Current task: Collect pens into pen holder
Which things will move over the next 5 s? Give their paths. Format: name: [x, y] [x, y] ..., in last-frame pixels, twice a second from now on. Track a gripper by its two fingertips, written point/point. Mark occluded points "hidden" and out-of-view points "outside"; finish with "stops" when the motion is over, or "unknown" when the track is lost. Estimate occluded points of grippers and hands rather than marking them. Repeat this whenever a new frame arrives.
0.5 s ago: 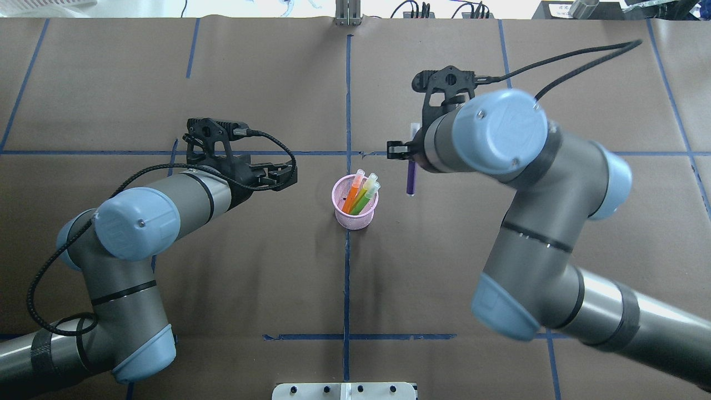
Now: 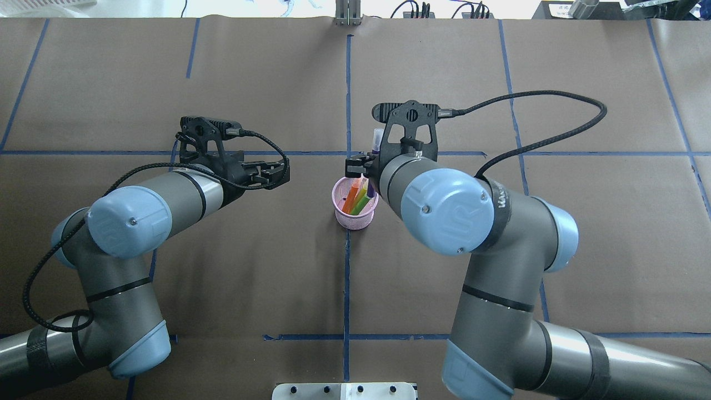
purple pen: [375, 166] [363, 171] [350, 176] [348, 183] [346, 190] stops
robot's left gripper: [245, 155]/[286, 163] [244, 154]/[285, 161] [244, 154]/[285, 161] [242, 152]/[283, 159] [209, 142]/[248, 153] [138, 124]/[175, 137] [21, 92]/[60, 106] outside outside outside outside
robot's right gripper: [371, 159]/[380, 159] [350, 161]/[359, 161] [345, 164]/[359, 164] [331, 166]/[376, 166] [383, 145]/[428, 146] [492, 140]/[535, 136] [615, 125]/[657, 120] outside outside outside outside

